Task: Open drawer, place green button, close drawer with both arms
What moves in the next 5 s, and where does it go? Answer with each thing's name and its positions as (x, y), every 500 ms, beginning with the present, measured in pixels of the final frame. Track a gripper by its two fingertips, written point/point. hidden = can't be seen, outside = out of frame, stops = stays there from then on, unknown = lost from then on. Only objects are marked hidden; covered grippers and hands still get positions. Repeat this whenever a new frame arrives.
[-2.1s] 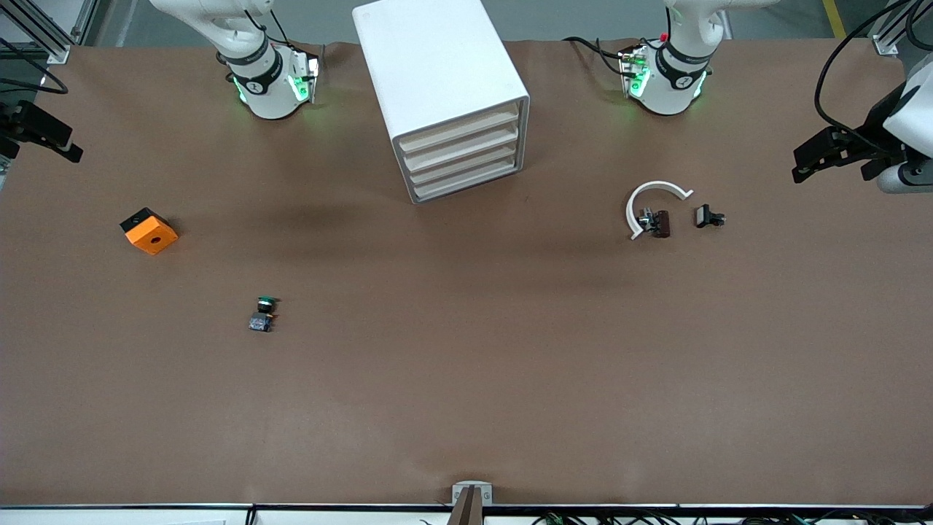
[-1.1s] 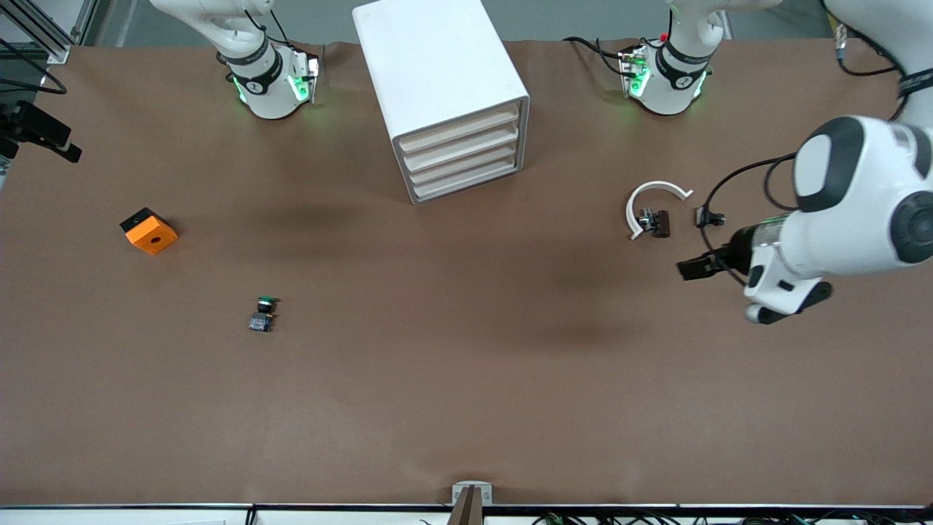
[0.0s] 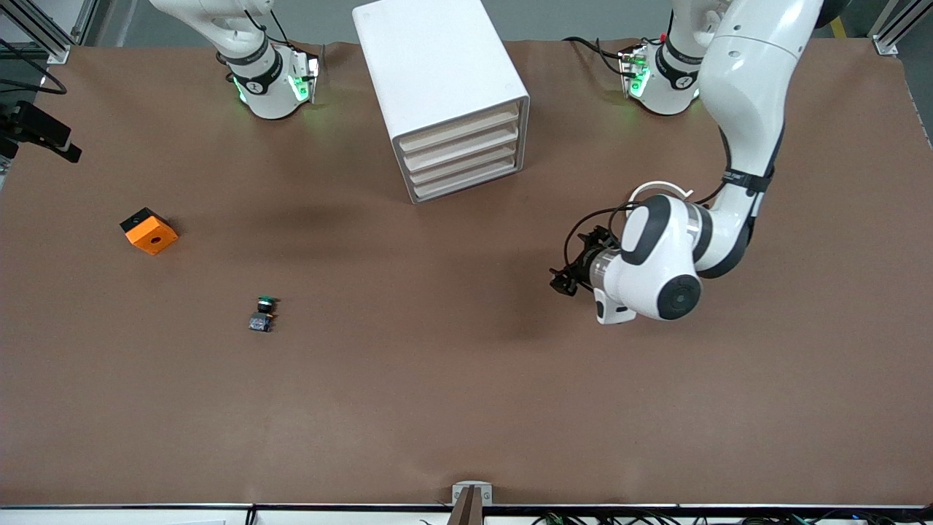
white drawer: (453, 140) (453, 140) (453, 140) (453, 140) (453, 140) (453, 140) (454, 142) (456, 146) (466, 168) (474, 187) (477, 193)
robot's left gripper: (554, 271)/(579, 239) (520, 248)/(533, 211) (487, 203)/(494, 167) (483, 185)/(485, 154) (478, 167)/(478, 145) (472, 161)/(472, 146) (470, 153)/(470, 146) (472, 156)/(471, 154) (486, 190)/(486, 188) (498, 227)/(498, 214) (524, 273)/(523, 239)
robot's right gripper: (18, 153)/(77, 157) (14, 154)/(74, 159) (14, 154)/(73, 159) (12, 155)/(72, 159) (3, 159)/(61, 166) (38, 207)/(93, 214) (65, 238)/(123, 242) (144, 288)/(190, 293) (215, 314)/(254, 319) (232, 326)/(269, 331) (238, 320)/(274, 325)

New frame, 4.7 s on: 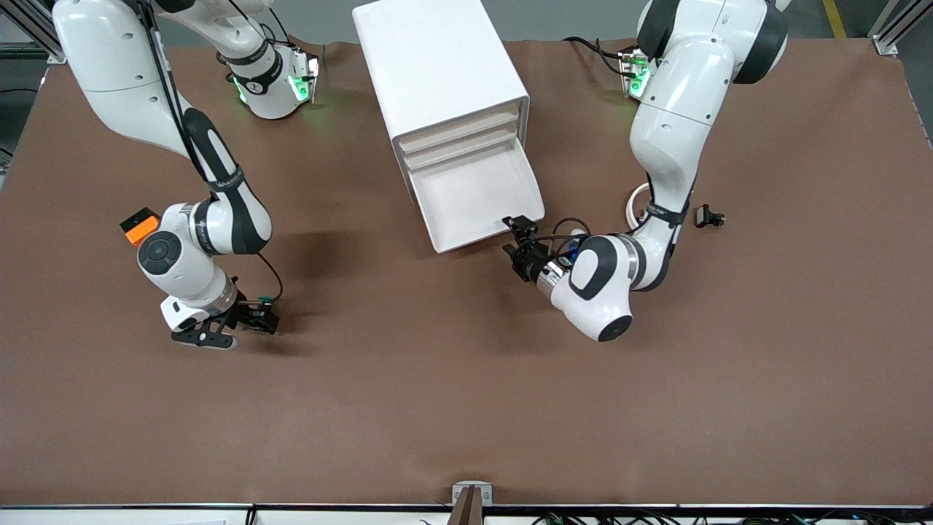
green button: (262, 315) (261, 316) (259, 317) (286, 291) (335, 245) (408, 207) (458, 199) (483, 197) (495, 190) stops
robot's left gripper: (505, 245)/(505, 220) (550, 296)/(547, 260) (603, 309)/(601, 265) (658, 309)/(672, 262) (691, 289)/(729, 253) (728, 272)/(777, 254) (708, 279)/(753, 267) (685, 277)/(729, 267) (670, 273)/(713, 263) (661, 273)/(704, 264) (662, 276)/(705, 268)
robot's right gripper: (234, 325)/(270, 330) (239, 316)/(274, 321) (253, 317)/(268, 320) (248, 310)/(264, 314) (313, 245)/(329, 255) (402, 207)/(416, 218) (457, 195)/(469, 207) (476, 198)/(487, 210) (483, 189)/(495, 200) (488, 182)/(499, 194) (493, 189)/(503, 201)

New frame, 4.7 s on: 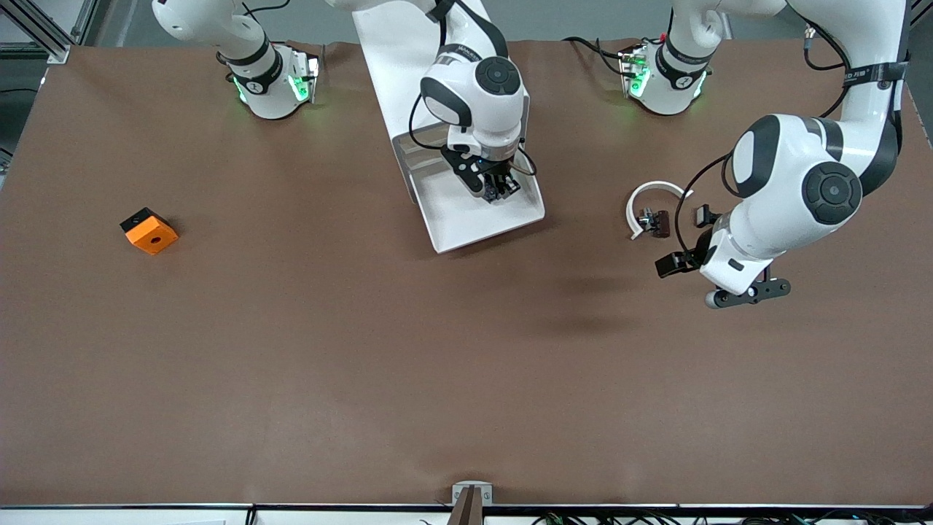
white drawer: (477, 193) (477, 193) (477, 193) (477, 193) (477, 193) (473, 189) (462, 160) (454, 142) stops
robot's left gripper: (662, 274)/(704, 265) (663, 278)/(706, 270) (655, 277)/(697, 267) (601, 269)/(643, 264) (530, 262)/(567, 250) (495, 241)/(532, 230) (463, 210)/(499, 199) (448, 188)/(482, 176) (453, 206)/(487, 190) (528, 284)/(562, 260) (632, 306)/(671, 283)
robot's right gripper: (489, 184)/(499, 196) (495, 189)/(505, 201) (485, 186)/(514, 209) (431, 235)/(472, 253) (276, 270)/(325, 280) (134, 256)/(190, 254) (56, 230)/(114, 230) (54, 227)/(112, 227) (33, 222)/(94, 222) (12, 179)/(76, 179) (29, 171)/(90, 171)

